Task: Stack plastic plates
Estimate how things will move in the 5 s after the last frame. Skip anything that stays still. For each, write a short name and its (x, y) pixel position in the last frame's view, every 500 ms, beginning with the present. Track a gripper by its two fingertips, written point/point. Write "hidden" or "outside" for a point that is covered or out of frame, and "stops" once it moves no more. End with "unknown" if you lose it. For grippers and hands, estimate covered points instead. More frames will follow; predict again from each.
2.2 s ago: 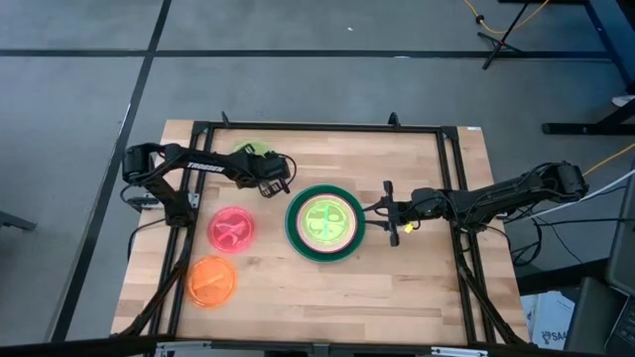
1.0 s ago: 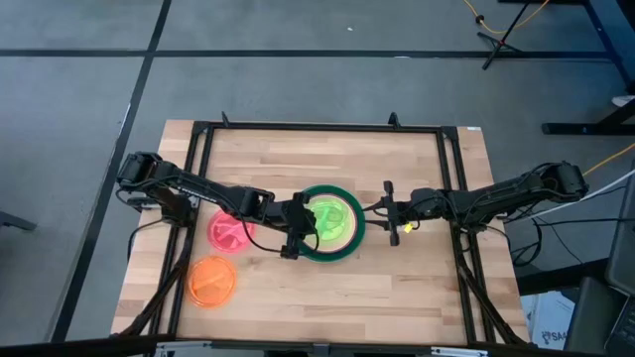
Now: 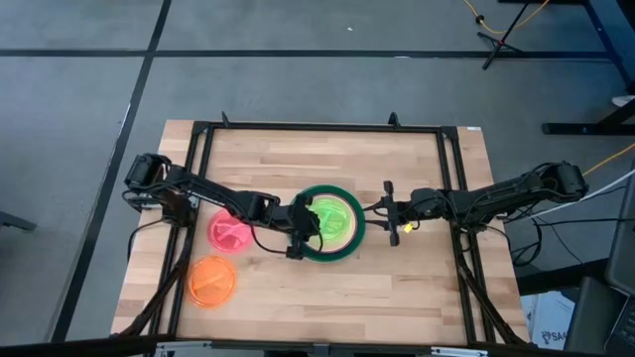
translucent pink plate: (231, 229) (231, 229) (231, 229) (231, 229) (231, 229) (231, 229) (231, 229) (232, 230) (234, 230) (245, 233) (256, 235)
robot's left gripper: (320, 229)/(320, 231) (309, 227)/(308, 234) (280, 223)/(280, 230) (265, 207)/(266, 214) (248, 199)/(252, 206) (237, 204)/(240, 213) (236, 204)/(238, 213) (237, 205)/(239, 214) (238, 211)/(239, 214) (239, 214)/(239, 214) (249, 212)/(249, 212)

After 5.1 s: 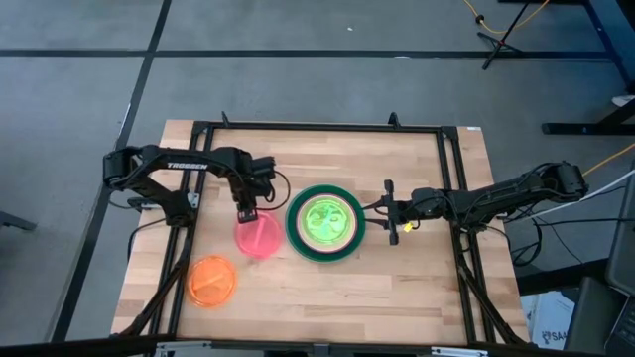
translucent pink plate: (258, 235) (283, 233) (319, 219) (324, 218) stops
robot's left gripper: (251, 213)/(251, 213) (273, 212)/(273, 212) (301, 201)/(301, 202) (312, 202)/(312, 203) (308, 199)/(310, 205) (290, 215)/(291, 222) (261, 244)/(263, 251) (229, 253)/(230, 259) (218, 253)/(219, 259) (218, 258)/(219, 264) (219, 263)/(219, 264)

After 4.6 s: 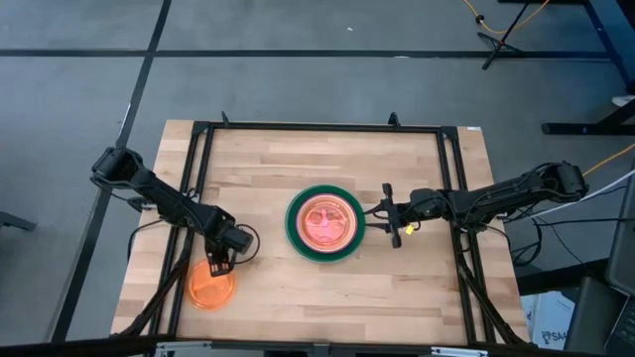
translucent orange plate: (211, 283) (221, 287) (247, 287) (289, 252) (323, 225) stops
robot's left gripper: (218, 259)/(219, 265) (219, 263)/(219, 263) (238, 264)/(238, 264) (275, 240)/(275, 240) (300, 207)/(300, 208) (307, 207)/(308, 207) (306, 211)/(308, 216) (311, 202)/(310, 210) (301, 196)/(301, 204) (272, 187)/(273, 194) (261, 186)/(262, 193)
robot's right gripper: (363, 224)/(362, 215) (363, 224)/(362, 215) (363, 224)/(361, 215) (363, 224)/(361, 215) (363, 224)/(361, 215) (363, 224)/(361, 215) (363, 224)/(361, 215) (362, 214)/(363, 205) (362, 214)/(363, 205) (367, 200)/(369, 191) (386, 197)/(387, 188)

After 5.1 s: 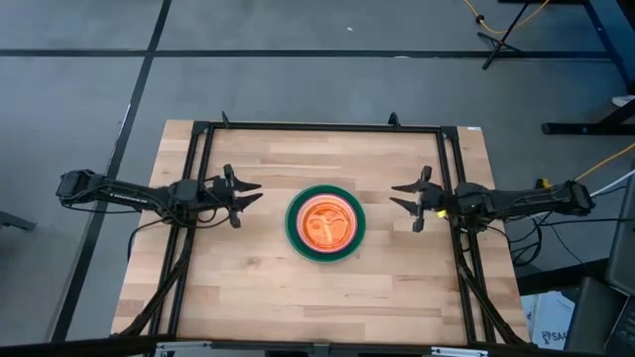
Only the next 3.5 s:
robot's left gripper: (261, 186)/(262, 193) (261, 188)/(262, 192) (263, 199)/(263, 199) (256, 199)/(256, 199) (249, 198)/(249, 198) (252, 203)/(252, 203) stops
robot's right gripper: (389, 197)/(391, 188) (397, 202)/(397, 200) stops

